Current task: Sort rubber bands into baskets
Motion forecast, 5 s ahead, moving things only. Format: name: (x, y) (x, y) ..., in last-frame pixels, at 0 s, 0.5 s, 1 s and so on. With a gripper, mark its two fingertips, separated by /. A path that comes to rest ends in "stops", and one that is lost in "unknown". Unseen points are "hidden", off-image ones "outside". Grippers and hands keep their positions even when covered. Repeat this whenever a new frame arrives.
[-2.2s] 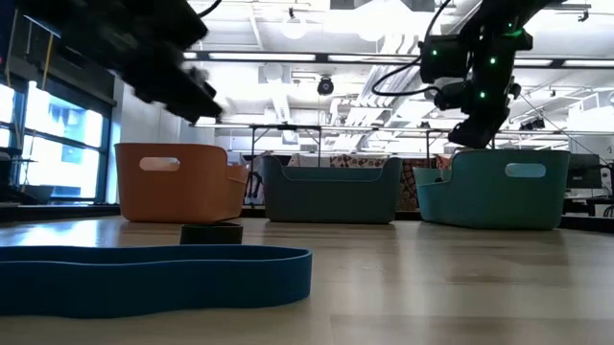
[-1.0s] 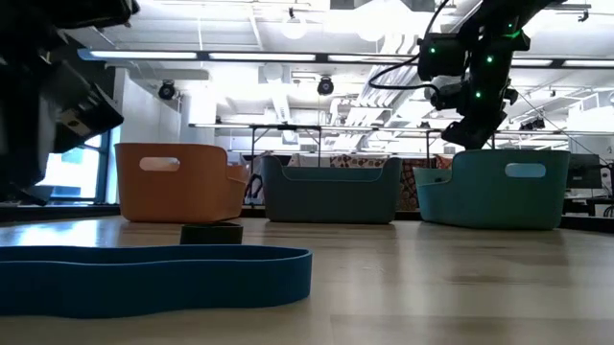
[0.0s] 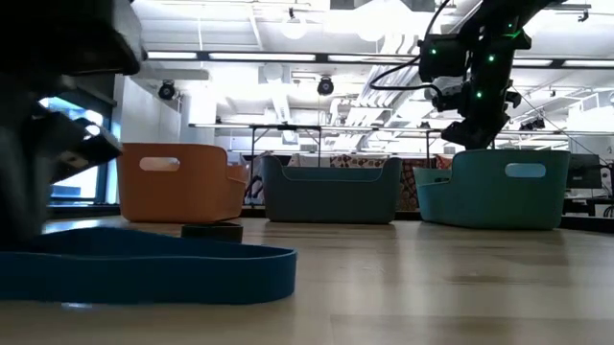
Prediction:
large blue rubber band: (139, 267) (137, 147) (189, 97) (212, 116) hidden hidden hidden hidden hidden hidden hidden
robot's left gripper: (22, 255)/(18, 255) (165, 87)/(165, 87) (209, 54)/(209, 54) (208, 89)/(208, 89) (206, 138)/(206, 138) (197, 153)/(200, 154) (206, 108)/(205, 106) (204, 86)/(194, 80) (223, 87)/(213, 80) (221, 175)/(202, 173) (236, 216)/(215, 217)
robot's right gripper: (472, 160)/(479, 153) (472, 161)/(481, 153) (470, 160)/(479, 153) (466, 160)/(475, 153) (466, 161)/(475, 154) (462, 160)/(471, 154) (462, 160)/(470, 153) (446, 157)/(447, 156) (397, 123)/(397, 123) (408, 91)/(408, 91) (413, 82)/(413, 82)

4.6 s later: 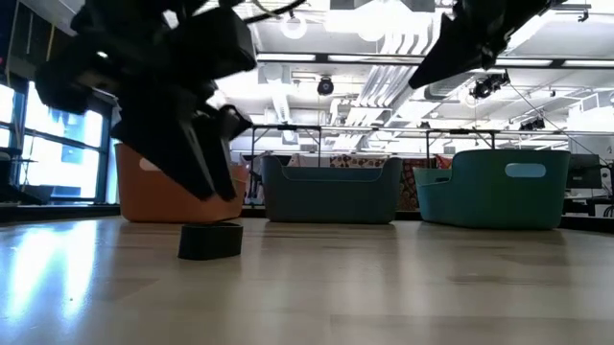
small black rubber band: (210, 241) (199, 233) (211, 226) (262, 145) (292, 118) (301, 141) (301, 166) hidden hidden hidden hidden
robot's left gripper: (228, 192)/(207, 192) (235, 226)/(213, 228) (228, 226)/(227, 226) (271, 135)/(271, 135) (295, 109)/(295, 109) (305, 140)/(305, 140) (301, 170)/(301, 170) (302, 165)/(303, 164) (324, 114)/(324, 114) (310, 86)/(310, 86) (291, 80)/(291, 80)
robot's right gripper: (411, 86)/(411, 86) (414, 83)/(414, 83) (414, 83)/(414, 83) (415, 84)/(415, 84) (415, 85)/(415, 85) (416, 86)/(416, 86) (416, 86)/(416, 86) (413, 97)/(413, 97) (393, 101)/(393, 101) (367, 89)/(367, 89) (353, 81)/(353, 81)

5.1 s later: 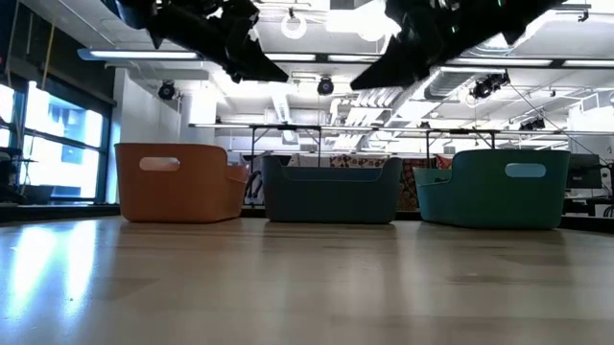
robot's left gripper: (288, 79)/(288, 79) (286, 73)/(286, 72) (286, 70)/(286, 70) (287, 70)/(287, 70) (288, 66)/(288, 66) (266, 51)/(267, 51) (204, 47)/(204, 46) (168, 75)/(168, 75) (168, 101)/(168, 101) (170, 113)/(170, 113) (170, 113)/(170, 113)
robot's right gripper: (352, 85)/(352, 85) (404, 90)/(404, 90) (454, 95)/(454, 95) (475, 101)/(475, 101) (467, 111)/(467, 111) (467, 110)/(467, 110) (467, 110)/(467, 110) (467, 113)/(467, 113) (468, 121)/(468, 121) stops

